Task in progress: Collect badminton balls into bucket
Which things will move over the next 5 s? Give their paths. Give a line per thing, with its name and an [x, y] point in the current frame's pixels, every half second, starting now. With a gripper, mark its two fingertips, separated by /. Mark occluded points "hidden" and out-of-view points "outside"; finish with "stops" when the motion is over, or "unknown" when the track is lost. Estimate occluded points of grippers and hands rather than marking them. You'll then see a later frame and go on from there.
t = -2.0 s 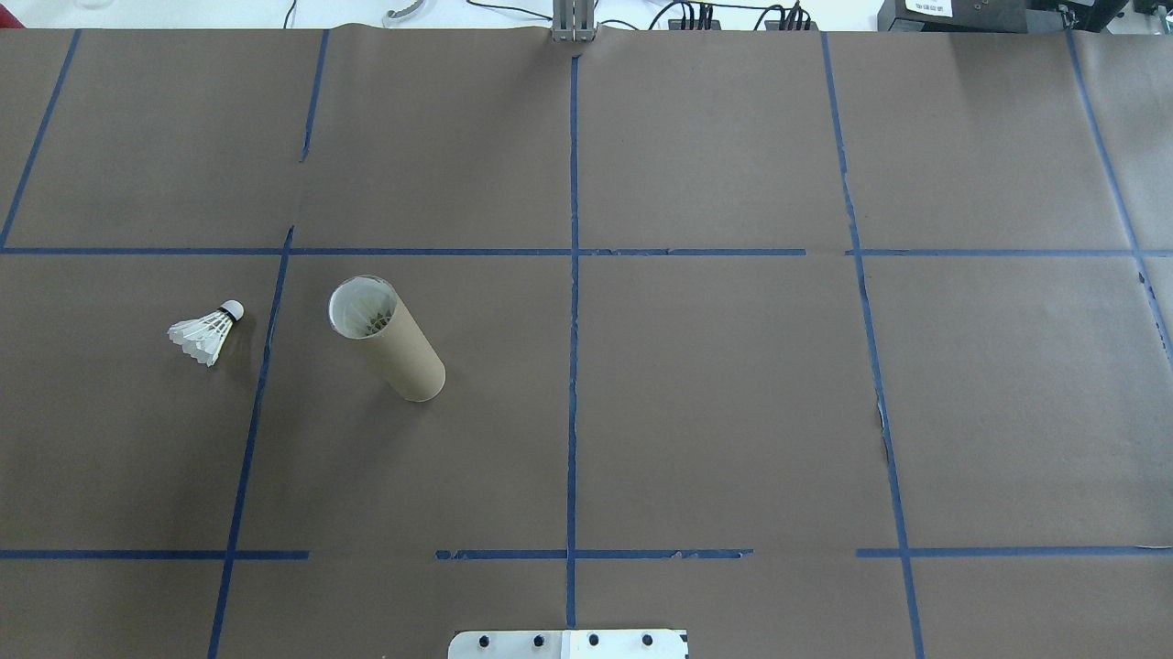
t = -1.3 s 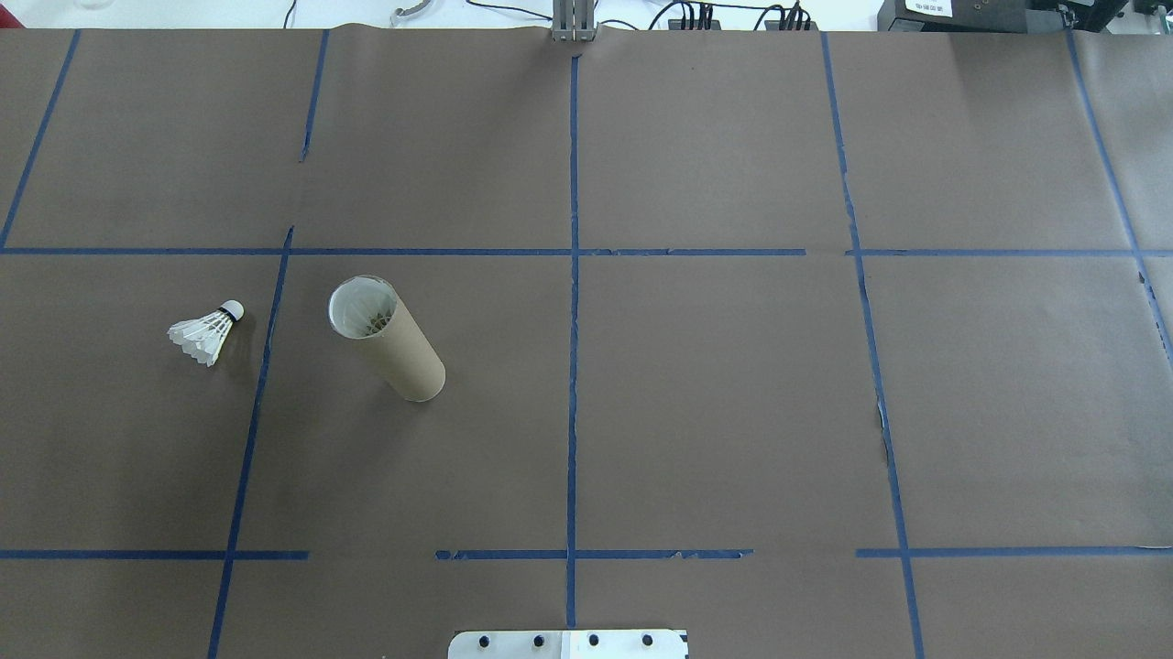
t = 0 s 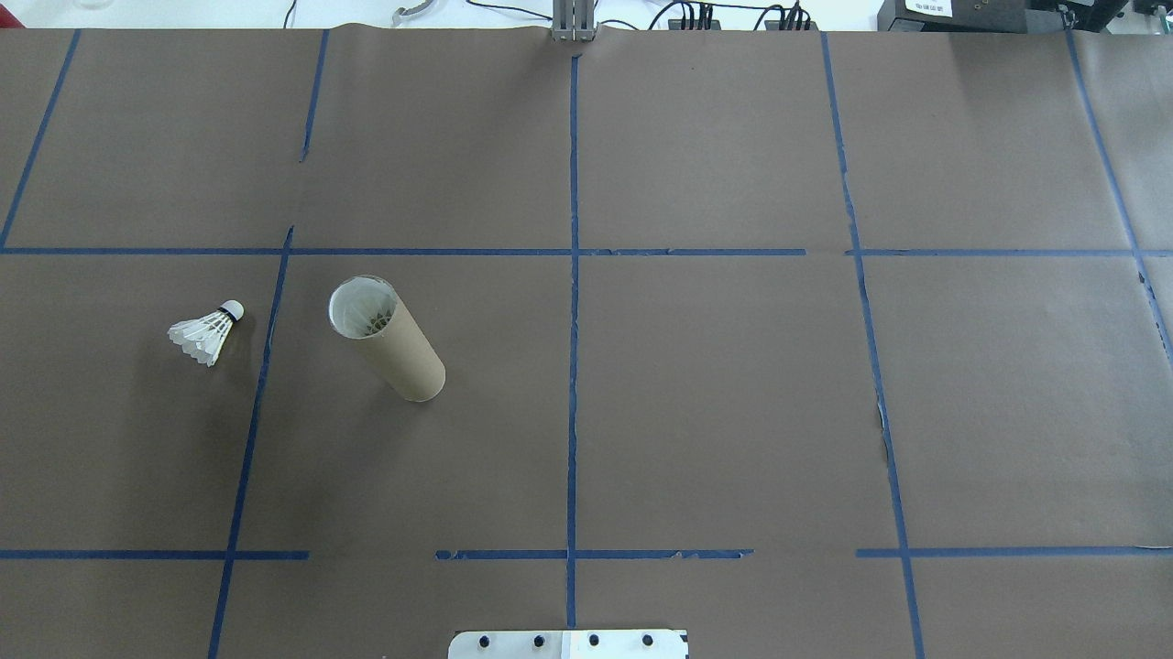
black robot gripper: outside outside [92, 266]/[61, 312] [144, 271]/[127, 332] [168, 285]/[155, 347] [186, 294]/[176, 355] [194, 298]/[187, 339] [196, 305]/[183, 334] [192, 315]/[185, 326] [203, 326]/[195, 335] [206, 336]/[199, 344]

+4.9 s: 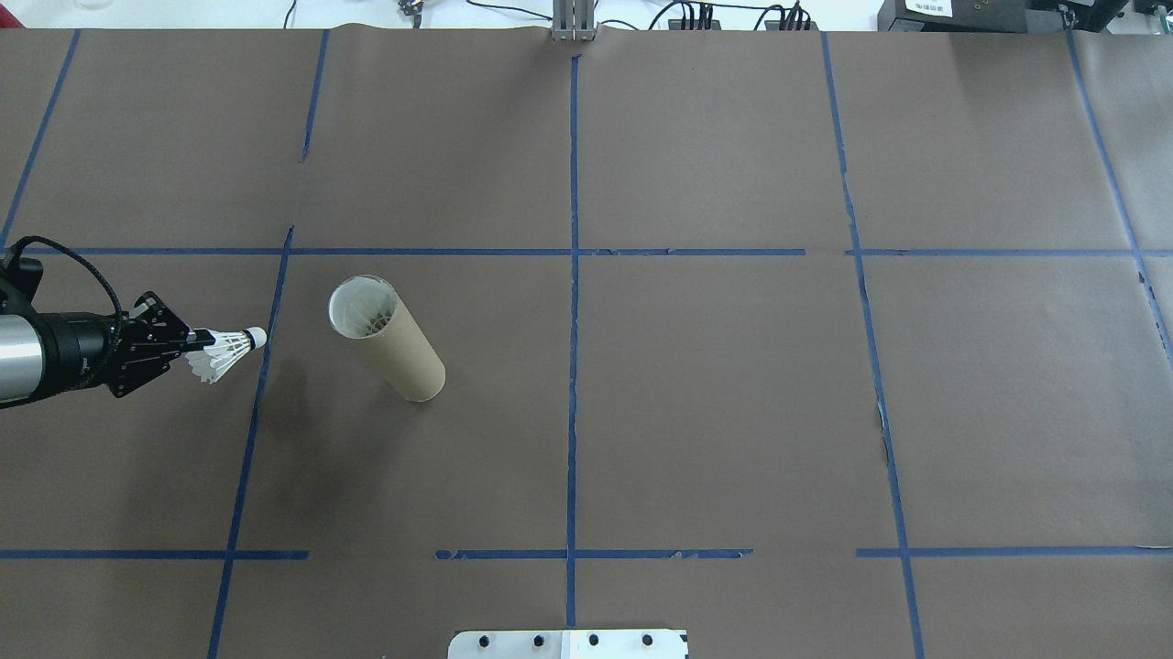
white shuttlecock: [224, 351] [193, 350] [161, 341] [209, 284] [247, 267] hidden hidden hidden hidden hidden [361, 306]
black robot gripper: [213, 337]/[205, 344] [191, 333]/[184, 340] [170, 320]/[161, 326] [237, 260]/[224, 264] [299, 242]/[285, 246] [340, 245]/[325, 248] [356, 254]/[341, 258] [368, 264]/[354, 267] [384, 265]/[346, 270] [409, 248]/[313, 255] [320, 197]/[203, 206]

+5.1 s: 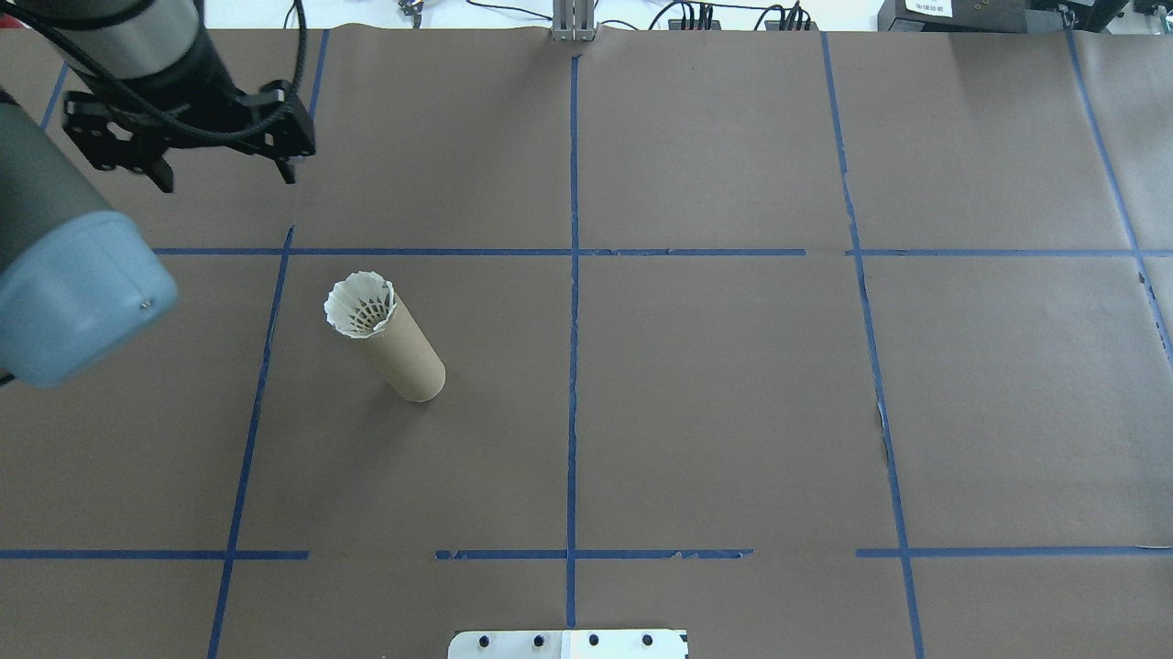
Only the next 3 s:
black robot gripper: [290, 181]/[169, 190] [200, 150]/[77, 143] outside outside outside outside outside

